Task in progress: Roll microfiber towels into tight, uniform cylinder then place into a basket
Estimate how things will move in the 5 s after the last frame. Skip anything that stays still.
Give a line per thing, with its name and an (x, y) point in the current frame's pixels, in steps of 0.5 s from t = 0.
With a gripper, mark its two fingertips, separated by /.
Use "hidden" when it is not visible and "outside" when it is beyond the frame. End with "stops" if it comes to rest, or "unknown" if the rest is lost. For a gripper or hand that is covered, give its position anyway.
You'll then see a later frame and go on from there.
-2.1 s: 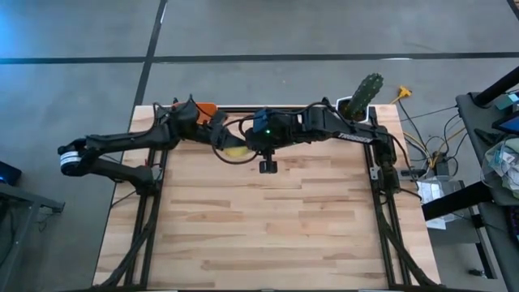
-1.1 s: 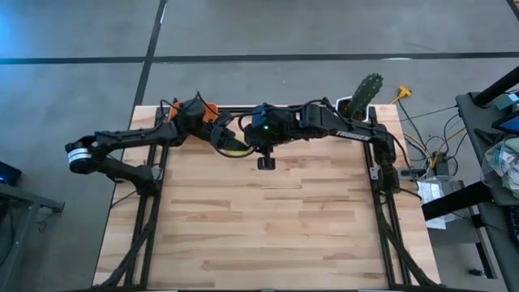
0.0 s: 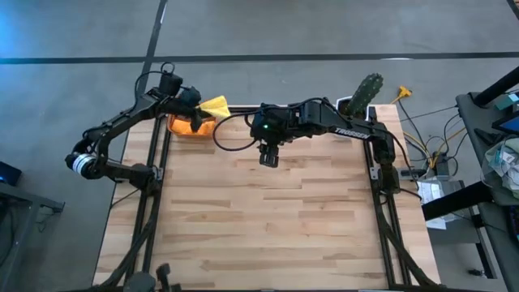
yellow microfiber towel: (214, 108) (208, 111) (202, 117) (201, 115) (199, 113) (198, 112) (195, 112) stops
robot's left gripper: (212, 114)/(212, 114) (203, 116)/(203, 117) (198, 122)/(198, 123) (203, 114)/(203, 114) (194, 112)/(195, 113) (192, 110)/(197, 115) (182, 108)/(191, 114) (181, 108)/(186, 112) (193, 110)/(200, 116) (178, 102)/(187, 109) (183, 101)/(192, 109)
robot's right gripper: (258, 147)/(260, 136) (260, 149)/(263, 138) (262, 150)/(264, 140) (261, 149)/(264, 140) (264, 152)/(266, 142) (264, 154)/(266, 145) stops

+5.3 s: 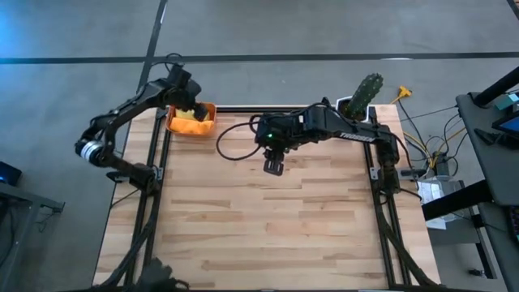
robot's left gripper: (195, 105)/(203, 111) (205, 111)/(206, 114) (204, 130)/(204, 130) (203, 146)/(203, 146) (200, 156)/(200, 156) (206, 157)/(206, 157) (211, 164)/(211, 164) (212, 171)/(212, 171) (211, 170)/(211, 170) (211, 169)/(211, 169) (206, 159)/(206, 159)
robot's right gripper: (264, 153)/(266, 145) (282, 142)/(282, 142) (298, 153)/(298, 153) (308, 159)/(308, 159) (322, 158)/(322, 158) (326, 158)/(326, 158) (325, 165)/(325, 165) (324, 168)/(324, 168) stops

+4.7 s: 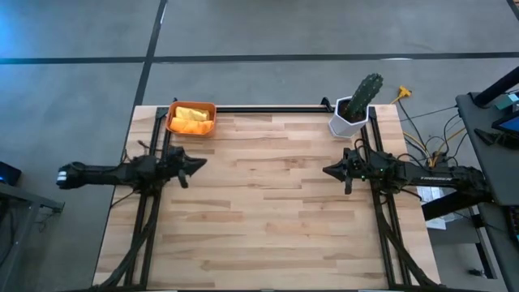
robot's right gripper: (322, 170)/(322, 170) (323, 168)/(323, 168) (328, 171)/(328, 170) (330, 182)/(330, 182) stops

